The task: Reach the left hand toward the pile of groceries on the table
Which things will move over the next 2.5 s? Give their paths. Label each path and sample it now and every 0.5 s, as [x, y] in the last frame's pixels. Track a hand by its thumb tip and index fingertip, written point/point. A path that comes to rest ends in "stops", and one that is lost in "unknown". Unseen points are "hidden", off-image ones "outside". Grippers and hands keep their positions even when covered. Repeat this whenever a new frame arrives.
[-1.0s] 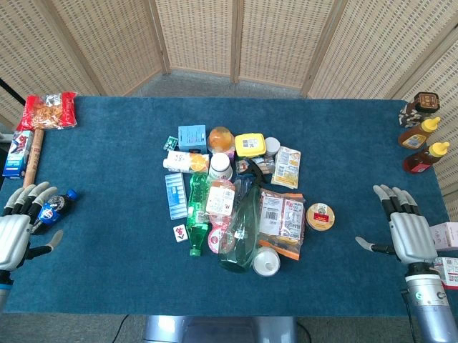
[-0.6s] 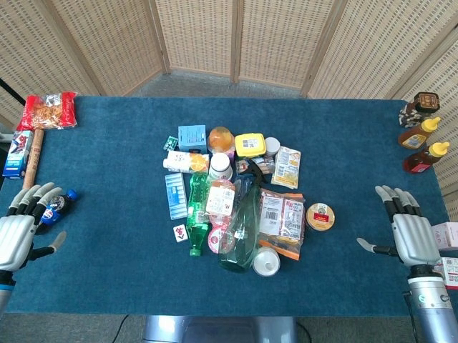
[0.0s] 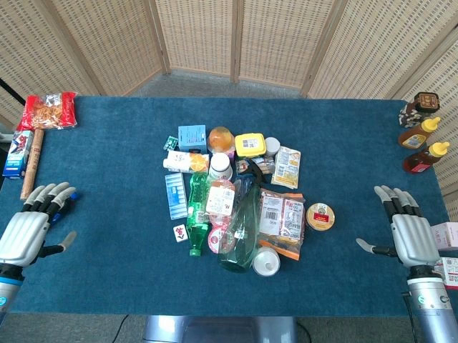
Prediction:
clear packet with white label: [218, 202] [218, 202] [218, 202] [218, 202] [217, 203] [206, 200]
left hand: [75, 233]/[75, 189] [119, 231]/[130, 185] [170, 230]/[188, 183] [192, 226]/[218, 180] [208, 223]/[228, 186] [201, 217]/[214, 180]
right hand: [357, 239]/[375, 187] [360, 242]/[380, 189] [365, 244]/[386, 191] [376, 247]/[401, 195] [384, 249]/[411, 198] [380, 248]/[407, 197]

